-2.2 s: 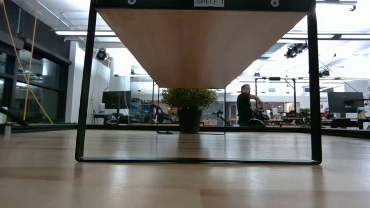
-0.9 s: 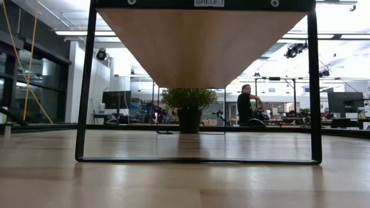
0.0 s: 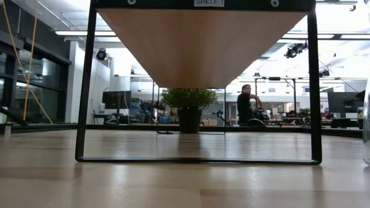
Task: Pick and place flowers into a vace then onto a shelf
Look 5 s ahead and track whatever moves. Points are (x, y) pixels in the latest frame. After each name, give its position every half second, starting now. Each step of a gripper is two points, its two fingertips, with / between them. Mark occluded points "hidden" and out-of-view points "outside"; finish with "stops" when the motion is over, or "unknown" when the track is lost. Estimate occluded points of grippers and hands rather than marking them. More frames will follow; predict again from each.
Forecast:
clear glass vase: (368, 121) (367, 110) (365, 99) (363, 87) (367, 23) hidden hidden hidden hidden hidden hidden

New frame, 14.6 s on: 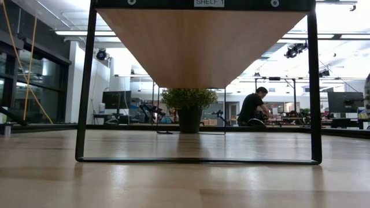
right gripper: outside outside outside outside outside (289, 6)/(304, 0) (292, 1)/(307, 0) (293, 6)/(308, 0) (294, 13)/(309, 0) (294, 20)/(309, 0) (291, 27)/(306, 2)

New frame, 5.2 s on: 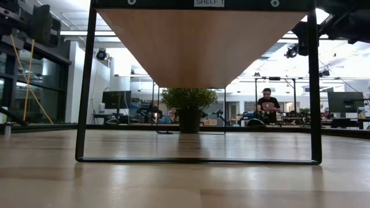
left gripper: (49, 6)/(5, 0) (45, 0)/(2, 0) (44, 0)/(2, 0) (57, 7)/(11, 0) (66, 17)/(20, 1) (75, 30)/(31, 10) (84, 38)/(44, 21) (85, 40)/(46, 21) stops
right gripper: (290, 29)/(305, 3) (297, 13)/(312, 0) (295, 22)/(311, 0) (295, 24)/(310, 0) (293, 26)/(308, 3) (289, 32)/(302, 14) (285, 38)/(297, 24) (284, 41)/(297, 24) (284, 44)/(296, 25) stops

